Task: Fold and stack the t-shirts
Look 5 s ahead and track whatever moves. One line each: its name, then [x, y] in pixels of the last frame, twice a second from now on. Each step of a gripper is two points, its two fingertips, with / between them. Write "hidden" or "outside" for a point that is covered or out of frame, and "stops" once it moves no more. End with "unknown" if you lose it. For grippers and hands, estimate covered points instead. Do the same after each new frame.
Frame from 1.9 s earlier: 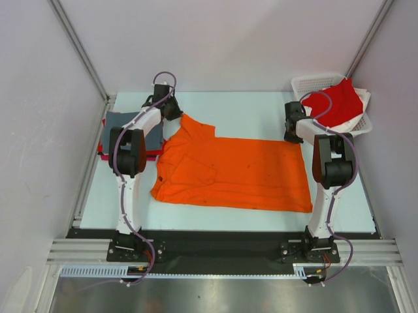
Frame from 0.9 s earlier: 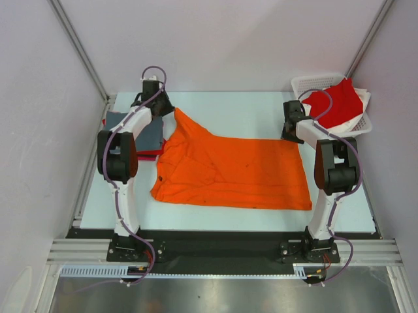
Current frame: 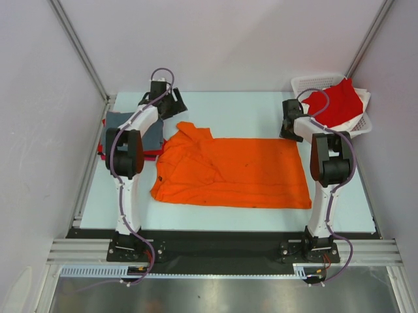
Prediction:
orange t-shirt: [227, 170] [227, 170] [227, 170] [227, 170] [228, 169] [229, 171] [230, 175] [230, 181] stops
robot's left gripper: [172, 115]/[186, 109] [173, 123]/[187, 117] [176, 125]/[186, 121] [184, 125]/[184, 125] [189, 114]/[189, 114] [186, 125]/[186, 125] [182, 135]/[182, 135] [173, 145]/[173, 145] [172, 163]/[172, 163] [173, 185]/[175, 184] [168, 183]/[180, 180]
robot's right gripper: [288, 138]/[298, 140] [292, 138]/[292, 138] [292, 138]/[292, 138] [293, 139]/[293, 139] [296, 134]/[296, 134] [298, 143]/[298, 143] [301, 153]/[301, 153] [305, 163]/[305, 163] [303, 173]/[303, 173] [300, 169]/[310, 176] [236, 164]/[245, 166]

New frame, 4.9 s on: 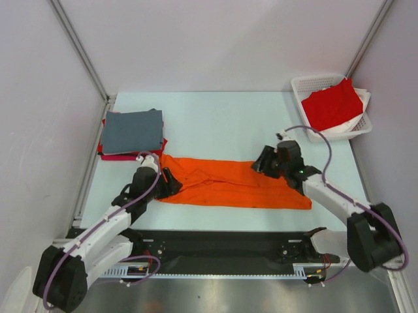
robot's left gripper: [169, 187]/[181, 184] [165, 168]/[178, 163] [169, 176]/[179, 170] [166, 178]/[176, 171] [164, 181]/[174, 174] [163, 182]/[173, 175] [162, 183]/[173, 176] [158, 184]/[169, 177] [164, 174]/[175, 167] stops
robot's right gripper: [252, 166]/[261, 169] [201, 158]/[207, 159] [196, 169]/[201, 169] [202, 181]/[202, 181] [196, 175]/[202, 173] [201, 177]/[201, 177] [208, 194]/[214, 191] [195, 183]/[204, 178] [184, 180]/[190, 179] [185, 198]/[190, 197] [180, 188]/[187, 183]

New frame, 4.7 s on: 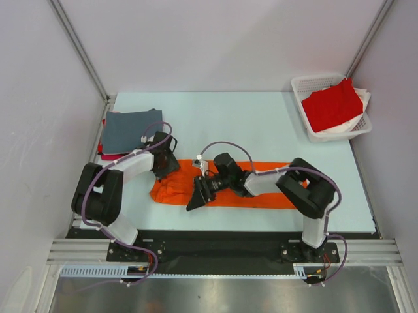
orange t-shirt: [231, 184] [231, 184] [231, 184] [231, 185] [231, 185] [231, 185] [231, 185] [231, 185] [231, 183] [239, 171] [251, 156]
robot's left gripper: [166, 176]/[176, 170] [166, 176]/[176, 170] [166, 176]/[176, 170] [166, 176]/[176, 170] [162, 175]/[173, 169] [158, 193]/[168, 186] [157, 199]/[166, 191] [153, 200]/[162, 191] [149, 198]/[159, 189] [150, 197]/[160, 187] [173, 191]/[185, 184]
robot's right gripper: [187, 208]/[191, 205] [180, 179]/[188, 175] [179, 184]/[185, 182] [183, 207]/[188, 206] [201, 193]/[208, 191] [227, 171]/[236, 170] [197, 155]/[203, 152] [187, 162]/[191, 161] [187, 165]/[188, 165] [218, 135]/[218, 135] [250, 106]/[259, 111]

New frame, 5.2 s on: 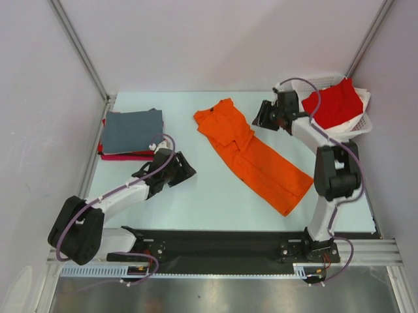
orange t-shirt: [251, 156] [251, 156] [251, 156] [251, 156] [250, 156] [241, 158] [232, 159] stops
robot's left gripper: [183, 178]/[194, 172] [199, 152]/[209, 146] [203, 141]/[212, 134] [206, 129]/[213, 120] [205, 128]/[212, 120] [201, 118]/[208, 111] [207, 110]/[213, 103] [212, 108]/[219, 99] [177, 120]/[192, 109] [182, 178]/[200, 174] [189, 211]/[201, 208]
robot's right gripper: [253, 124]/[261, 126] [249, 183]/[259, 181] [258, 206]/[268, 202] [270, 204]/[278, 200] [271, 203]/[271, 203] [211, 202]/[215, 201] [224, 160]/[235, 162] [247, 151]/[257, 156] [256, 177]/[265, 181] [255, 208]/[263, 210] [257, 214]/[262, 215]

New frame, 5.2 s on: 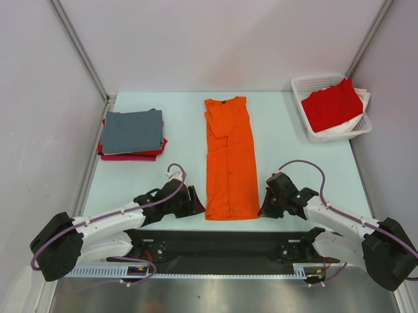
orange t-shirt: [231, 159] [231, 160] [231, 157] [230, 145] [230, 141] [229, 138] [229, 137] [229, 137] [229, 137] [229, 137] [227, 146]
robot's left gripper: [193, 211]/[204, 209] [204, 214]/[210, 212] [208, 216]/[208, 216] [205, 179]/[205, 179] [204, 153]/[204, 153] [205, 143]/[205, 143] [199, 137]/[210, 131] [196, 175]/[205, 171] [202, 173]/[209, 169] [210, 169]/[210, 169] [203, 179]/[203, 179]
robot's right gripper: [259, 214]/[259, 214] [259, 215]/[259, 215] [257, 209]/[257, 209] [260, 176]/[260, 176] [255, 150]/[255, 150] [254, 141]/[254, 141] [248, 133]/[261, 139] [254, 166]/[261, 169] [253, 168]/[256, 170] [253, 169]/[253, 169] [250, 174]/[250, 174]

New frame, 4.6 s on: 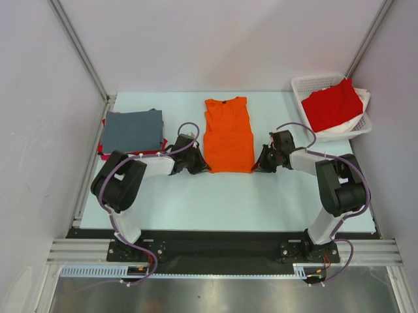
orange t-shirt: [229, 137] [226, 149] [228, 154] [229, 150] [229, 144] [229, 144] [229, 144] [229, 143] [229, 142] [219, 140] [185, 128]
robot's left gripper: [210, 169]/[210, 169] [202, 182]/[202, 182] [199, 185]/[199, 185] [203, 147]/[203, 147] [208, 124]/[208, 124] [196, 125]/[209, 117] [201, 132]/[214, 127] [205, 127]/[214, 123] [211, 124]/[211, 124] [205, 123]/[205, 123] [170, 99]/[170, 99]
robot's right gripper: [253, 169]/[253, 169] [250, 178]/[250, 178] [255, 185]/[255, 185] [259, 151]/[259, 151] [258, 131]/[258, 131] [253, 125]/[264, 131] [251, 132]/[259, 136] [250, 128]/[254, 130] [250, 127]/[250, 127] [242, 120]/[242, 120] [215, 108]/[215, 108]

